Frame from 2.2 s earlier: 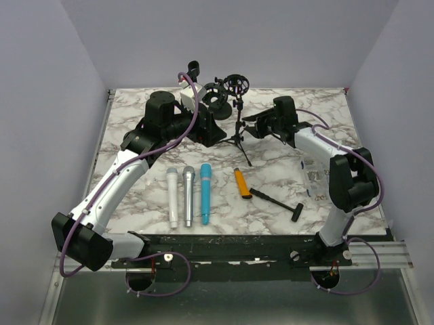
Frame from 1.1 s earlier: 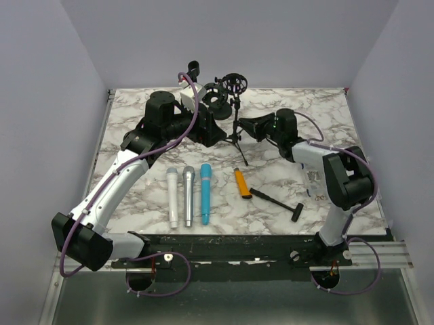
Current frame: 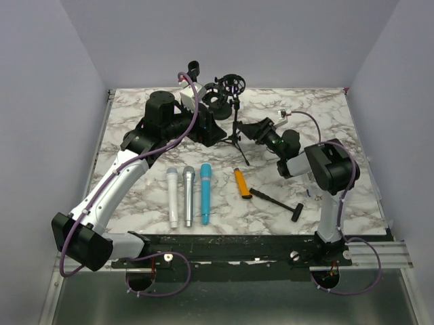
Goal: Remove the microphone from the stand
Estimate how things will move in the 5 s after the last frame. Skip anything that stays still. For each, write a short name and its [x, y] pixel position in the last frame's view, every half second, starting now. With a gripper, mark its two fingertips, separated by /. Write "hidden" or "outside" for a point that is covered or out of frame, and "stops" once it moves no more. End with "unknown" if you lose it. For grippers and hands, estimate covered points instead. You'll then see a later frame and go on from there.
robot's right gripper: [238, 125]/[243, 128] [239, 126]/[244, 136] [238, 114]/[241, 129] [237, 117]/[239, 126] [240, 119]/[242, 128] [241, 120]/[242, 125] [240, 120]/[240, 124] [238, 118]/[238, 120] [243, 124]/[244, 130] [246, 110]/[255, 119] [226, 114]/[243, 113]

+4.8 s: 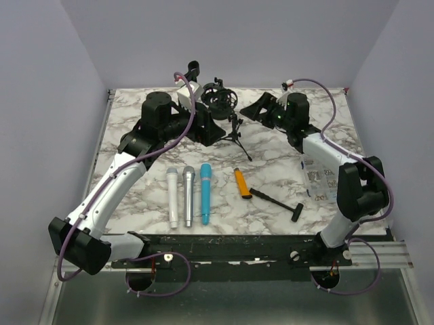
black tripod microphone stand with shock mount: [233, 125] [233, 125] [233, 126] [235, 126] [254, 115] [257, 107] [260, 111] [261, 112] [261, 111] [258, 104] [258, 102]
robot's left gripper: [209, 122]/[225, 132] [202, 116]/[220, 128] [199, 121]/[217, 134] [198, 124]/[216, 136] stops
robot's right gripper: [241, 112]/[253, 117] [214, 110]/[234, 104] [224, 121]/[239, 115] [231, 118]/[240, 114] [253, 95]/[264, 93] [254, 78]/[264, 77] [257, 94]/[275, 92] [255, 111]/[277, 109] [259, 129]/[267, 128] [257, 122]/[259, 122] [256, 123]/[272, 124]

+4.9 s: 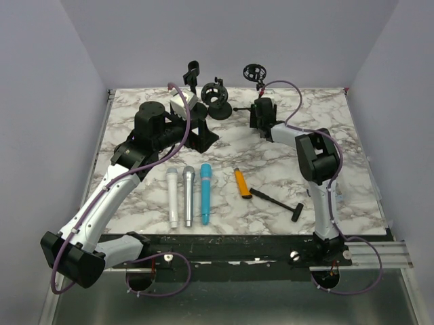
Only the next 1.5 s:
robot's left gripper: [201, 125]/[218, 136] [201, 125]/[219, 136] [174, 122]/[197, 134] [141, 139]/[167, 147]
robot's right gripper: [255, 121]/[268, 121] [266, 125]/[287, 128] [287, 135]/[309, 138] [310, 144]/[332, 151]

